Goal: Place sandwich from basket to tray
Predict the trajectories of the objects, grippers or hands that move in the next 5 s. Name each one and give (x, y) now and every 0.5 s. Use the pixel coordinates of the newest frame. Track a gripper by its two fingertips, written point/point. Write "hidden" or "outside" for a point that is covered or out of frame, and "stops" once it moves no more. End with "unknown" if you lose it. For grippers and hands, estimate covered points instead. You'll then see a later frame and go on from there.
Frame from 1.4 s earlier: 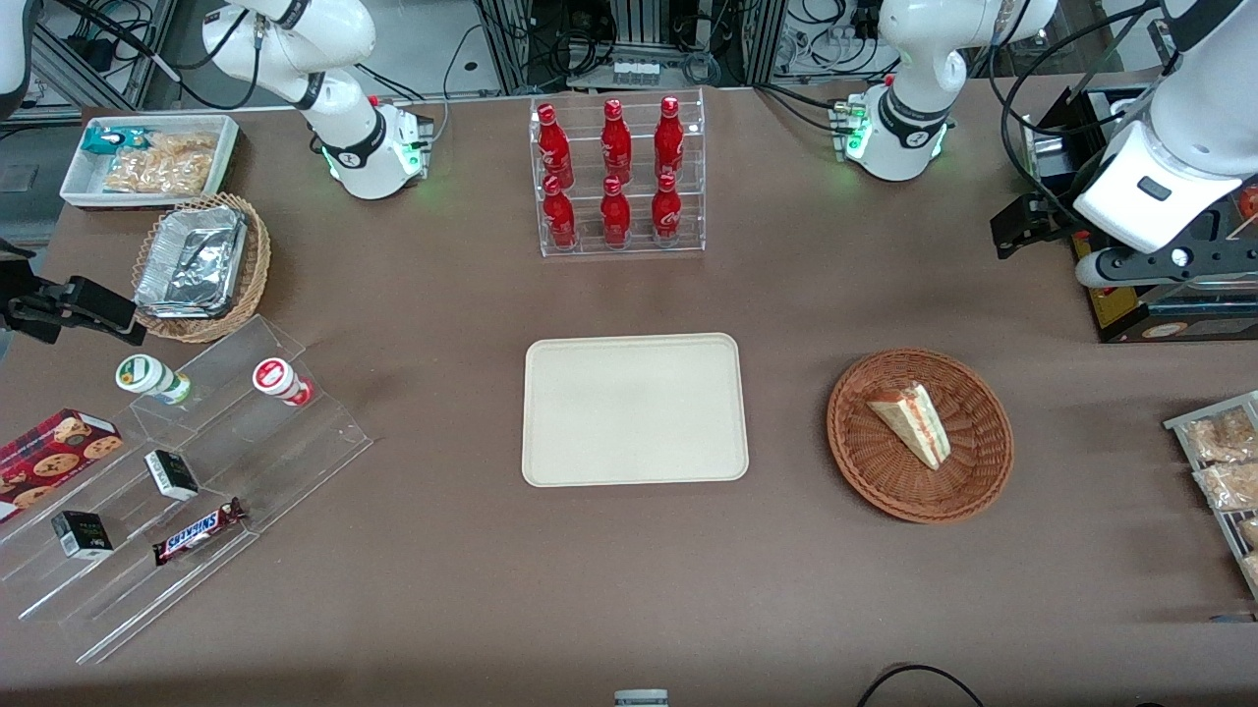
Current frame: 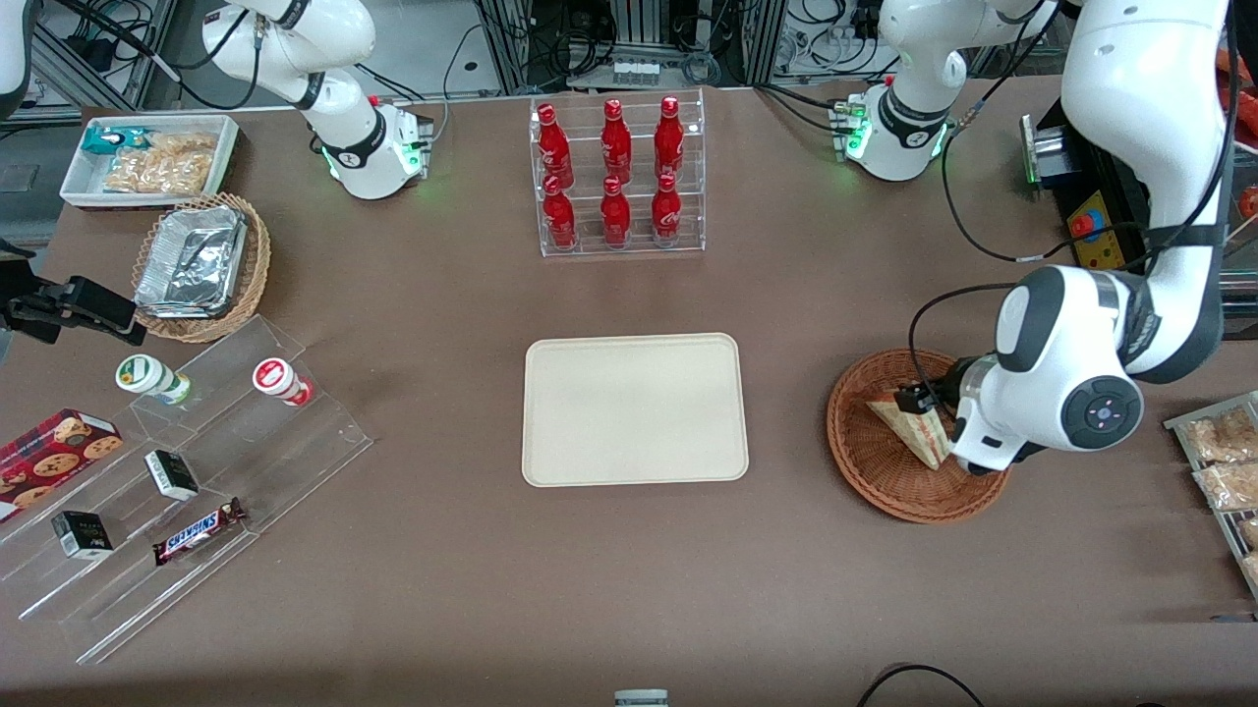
wrapped triangular sandwich: (912, 422) (911, 422) (910, 422) (910, 419) (903, 425) (821, 423) (746, 412) (673, 400) hidden hidden hidden
gripper: (905, 388)/(960, 364) (882, 417)/(929, 389) (881, 419)/(923, 392) (881, 421)/(918, 397) (890, 418)/(905, 408) (821, 409)/(832, 406) (706, 364)/(717, 364) (663, 362)/(675, 363) (656, 368)/(669, 369) (631, 374)/(664, 375) (629, 405)/(684, 403)

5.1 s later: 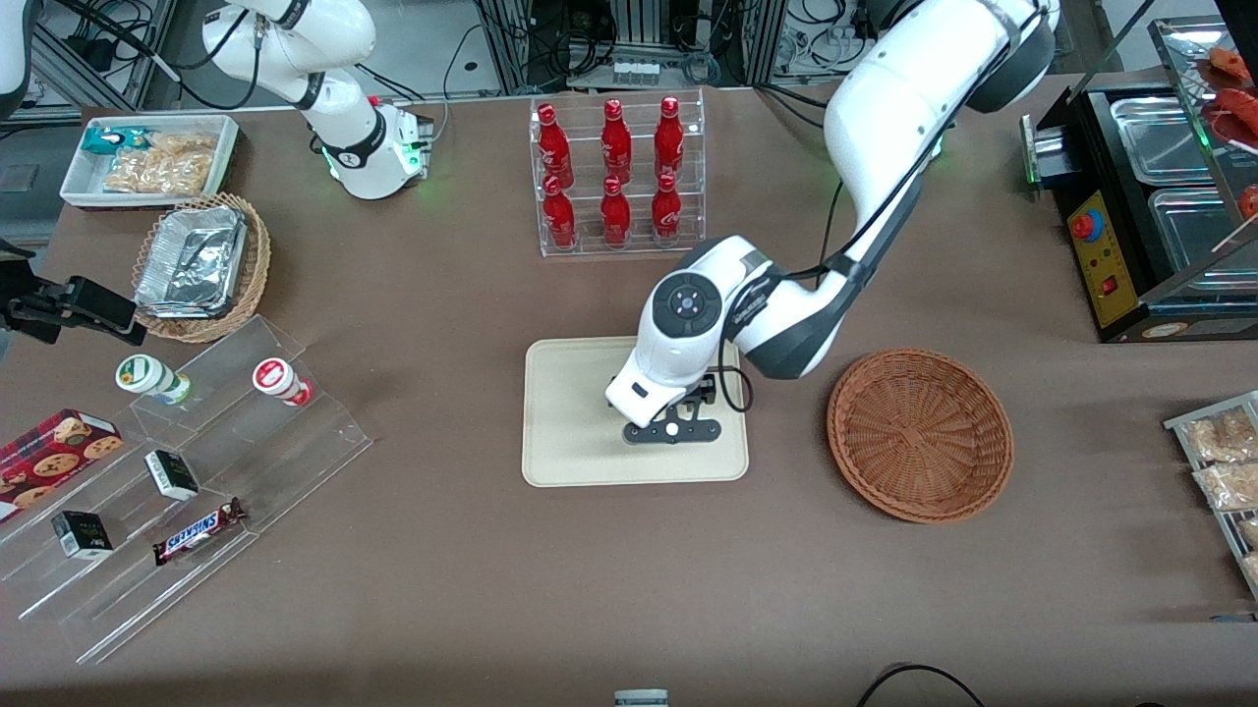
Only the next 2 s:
gripper: (631, 408)/(688, 405) (758, 394)/(825, 381) (941, 330)/(1017, 318) (1000, 268)/(1079, 252) (1001, 246)/(1082, 229)

